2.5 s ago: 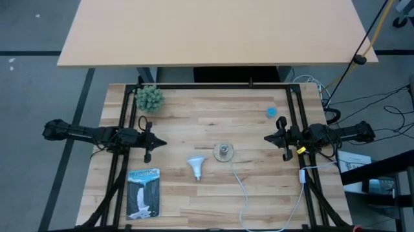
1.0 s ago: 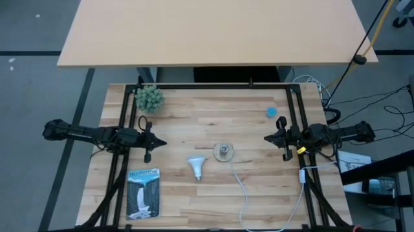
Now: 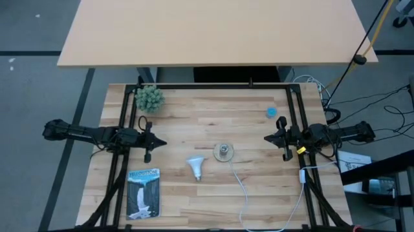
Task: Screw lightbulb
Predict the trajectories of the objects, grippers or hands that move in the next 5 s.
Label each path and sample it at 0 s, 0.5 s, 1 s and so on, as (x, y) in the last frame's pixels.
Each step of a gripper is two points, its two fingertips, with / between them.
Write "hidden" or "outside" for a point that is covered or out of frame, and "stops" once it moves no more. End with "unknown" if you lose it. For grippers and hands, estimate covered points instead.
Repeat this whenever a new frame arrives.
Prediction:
robot's right gripper: (264, 138)/(264, 138) (264, 138)/(264, 138) (264, 138)/(264, 138) (264, 137)/(264, 137) (261, 132)/(261, 132) (244, 137)/(244, 137) (218, 162)/(218, 162) (221, 160)/(221, 160) (239, 160)/(239, 160) (244, 155)/(244, 155) (237, 155)/(237, 155)

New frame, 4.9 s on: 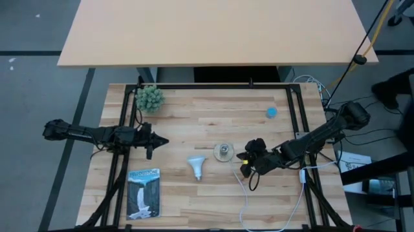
white light bulb: (197, 166) (197, 166) (197, 166) (197, 166) (197, 166) (197, 166) (197, 166) (197, 166) (197, 163) (200, 160) (202, 152)
robot's left gripper: (169, 142)/(169, 142) (180, 150)/(180, 151) (202, 169)/(202, 169) (220, 180)/(221, 180) (220, 166)/(225, 171) (217, 177)/(222, 180) (201, 177)/(207, 180) (194, 175)/(201, 176) (194, 171)/(201, 172) (193, 167)/(200, 169) (192, 159)/(197, 161)
robot's right gripper: (237, 155)/(237, 155) (237, 155)/(237, 155) (239, 157)/(239, 157) (241, 161)/(241, 161) (242, 163)/(242, 163) stops

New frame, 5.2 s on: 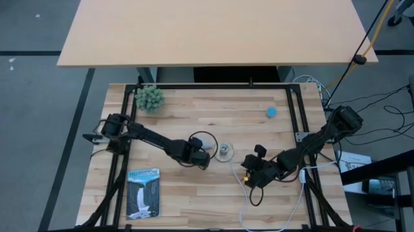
white light bulb: (202, 147) (205, 137) (229, 150) (235, 144) (228, 138) (227, 140) (228, 140) (227, 140) (228, 141) (230, 143) (232, 143)
round lamp socket with white cord: (223, 152) (223, 152) hidden (223, 152) (223, 152) (223, 152) (223, 152) (225, 152) (228, 153) stops
robot's left gripper: (193, 152)/(198, 155) (199, 142)/(204, 146) (226, 150)/(228, 156) (235, 146)/(236, 152) (230, 143)/(229, 148) (229, 143)/(228, 150) (228, 142)/(227, 149) (227, 140)/(227, 147) (233, 142)/(233, 150) stops
robot's right gripper: (241, 165)/(241, 165) (240, 160)/(240, 160) (236, 159)/(236, 159) (239, 165)/(239, 165) (239, 153)/(239, 153) (237, 140)/(237, 140) (228, 138)/(228, 138) (228, 135)/(228, 135) (228, 135)/(228, 135) (233, 136)/(233, 136) (233, 138)/(233, 138)

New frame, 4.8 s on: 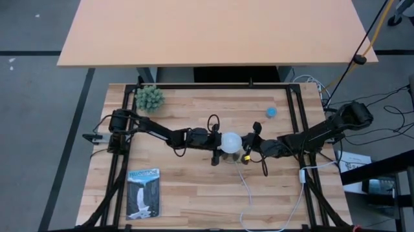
white light bulb: (231, 143) (234, 143) (234, 143) (234, 144) (234, 144) (234, 144) (234, 144) (234, 144) (232, 144) (231, 144) (225, 134)
robot's left gripper: (233, 143)/(233, 150) (236, 145)/(236, 152) (235, 145)/(236, 152) (234, 146)/(235, 153) (234, 146)/(234, 154) (234, 144)/(234, 155) (229, 145)/(229, 155) (217, 145)/(219, 155) (213, 150)/(215, 159) (214, 151)/(216, 160) (218, 148)/(220, 158)

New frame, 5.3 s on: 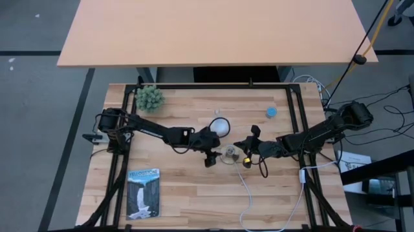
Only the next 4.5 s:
white light bulb: (219, 124) (211, 106) (210, 100) (213, 100) (217, 97) (229, 106) (232, 108) (233, 108) (234, 110) (243, 106)
robot's left gripper: (220, 145)/(221, 154) (209, 140)/(212, 149) (196, 134)/(199, 139) (194, 131)/(194, 131) stops
robot's right gripper: (234, 143)/(234, 143) (234, 144)/(234, 144) (232, 142)/(232, 142) (219, 115)/(219, 115) (210, 82)/(210, 82) (226, 104)/(226, 104) (232, 89)/(232, 89) (223, 96)/(225, 93) (227, 112)/(231, 106) (235, 113)/(237, 109)

